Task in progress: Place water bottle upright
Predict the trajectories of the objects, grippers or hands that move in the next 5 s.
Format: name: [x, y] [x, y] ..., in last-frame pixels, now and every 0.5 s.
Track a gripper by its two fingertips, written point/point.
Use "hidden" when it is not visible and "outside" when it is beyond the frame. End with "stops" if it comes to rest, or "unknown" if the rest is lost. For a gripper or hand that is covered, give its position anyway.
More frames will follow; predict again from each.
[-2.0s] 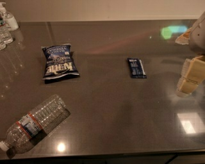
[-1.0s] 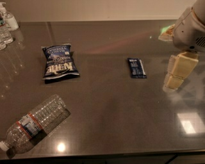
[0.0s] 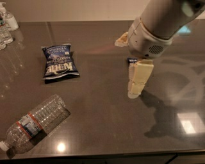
robot gripper: [132, 96]/[116, 44] [119, 100]/[98, 50] [106, 105]/[82, 55] [95, 109]/[68, 61] [84, 111]/[56, 67] [76, 114]/[47, 71] [74, 114]/[45, 73] [66, 116]/[37, 80] [58, 122]/[26, 88] [50, 129]/[14, 95] [44, 133]/[13, 103]

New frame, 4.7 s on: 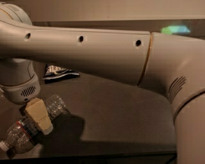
clear plastic water bottle: [35, 124] [33, 123] [32, 122] [32, 118] [34, 109] [37, 96] [40, 84] [40, 76] [41, 73] [45, 72] [52, 70]
robot gripper: [48, 132]/[10, 98] [42, 133]/[14, 106] [36, 134]/[19, 114] [35, 131]/[20, 111] [36, 122]/[22, 101] [39, 110]/[25, 88] [42, 97]/[29, 75] [40, 89]/[29, 66] [40, 86]/[30, 62] [43, 84]/[35, 60] [48, 82]/[43, 58]

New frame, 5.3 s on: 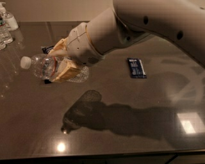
clear plastic water bottle: [56, 69] [56, 65] [54, 65] [53, 69] [59, 74] [69, 79] [78, 82] [83, 83] [87, 85] [89, 86] [90, 87]
robot gripper: [52, 81]/[49, 56] [52, 78]/[50, 53] [50, 77]/[49, 52] [49, 82]/[48, 57] [55, 86]/[54, 61] [65, 89]/[64, 66] [75, 92]/[74, 70] [79, 92]/[80, 70] [83, 93]/[85, 72] [84, 94]/[87, 74] [85, 94]/[89, 75]

